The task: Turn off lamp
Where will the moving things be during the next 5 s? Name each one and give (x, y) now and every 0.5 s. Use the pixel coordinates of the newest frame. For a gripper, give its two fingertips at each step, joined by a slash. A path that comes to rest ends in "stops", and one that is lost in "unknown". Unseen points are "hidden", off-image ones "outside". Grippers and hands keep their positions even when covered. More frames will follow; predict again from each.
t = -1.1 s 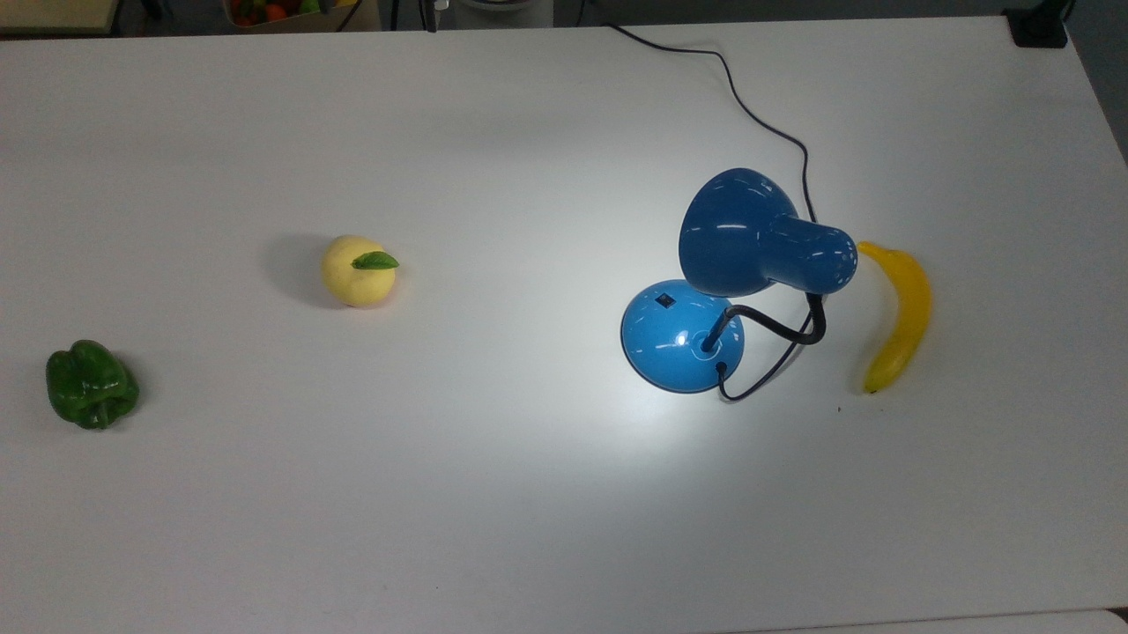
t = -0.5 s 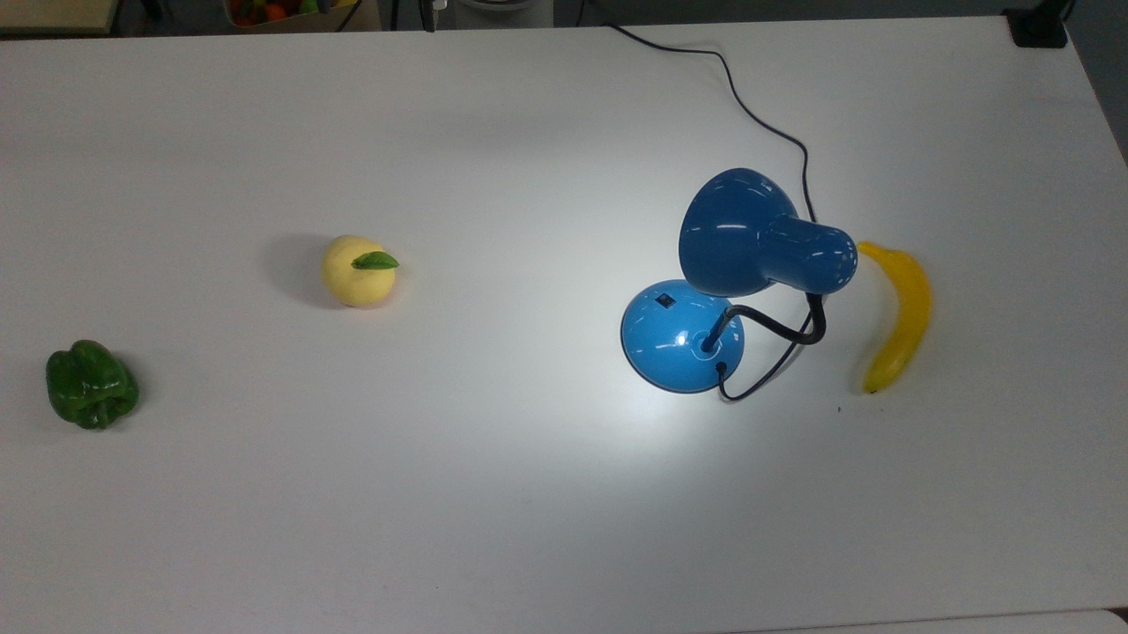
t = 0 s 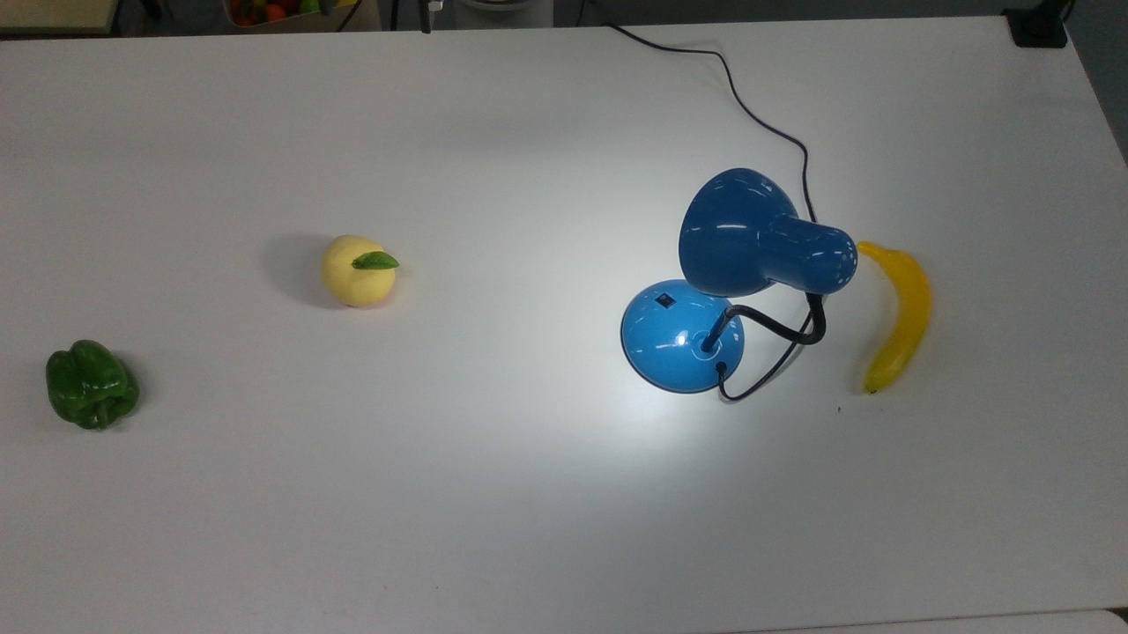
black robot gripper: (423, 32)/(428, 32) (379, 33)/(387, 33) (380, 38)/(389, 38) (471, 120)/(480, 120) (554, 194)/(562, 194) (614, 266)/(622, 266) (640, 294)/(647, 294) (651, 295)/(658, 295) (660, 303)/(667, 303) (658, 301)/(665, 301) (632, 270)/(639, 270)

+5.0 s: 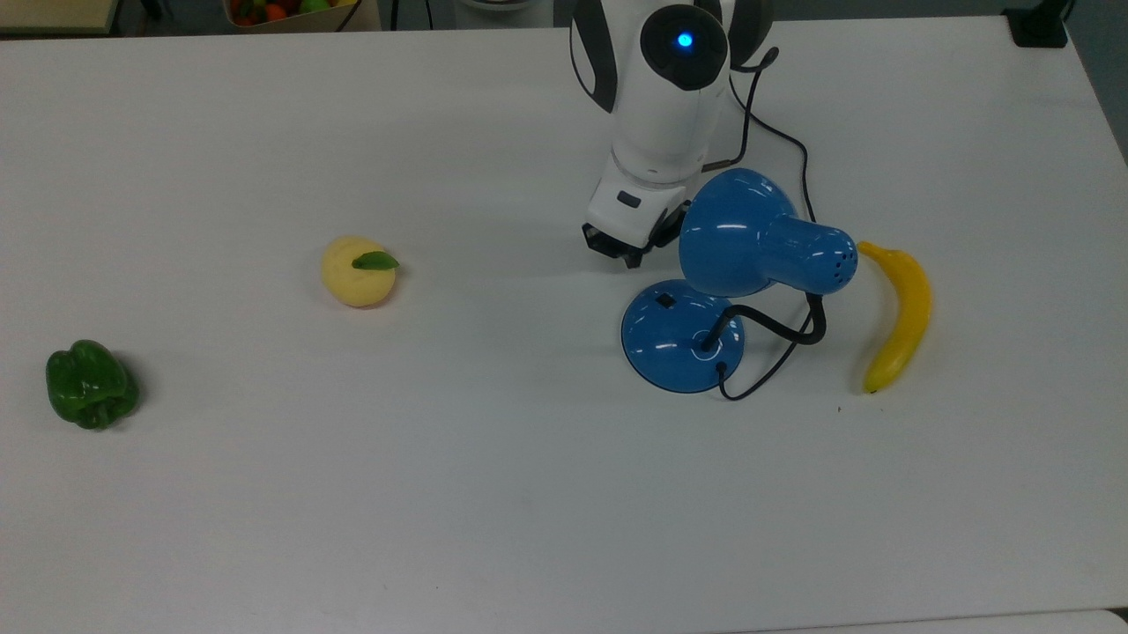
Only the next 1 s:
black robot gripper: (629, 266)/(636, 266) (539, 198)/(547, 198) (442, 115)/(451, 115)

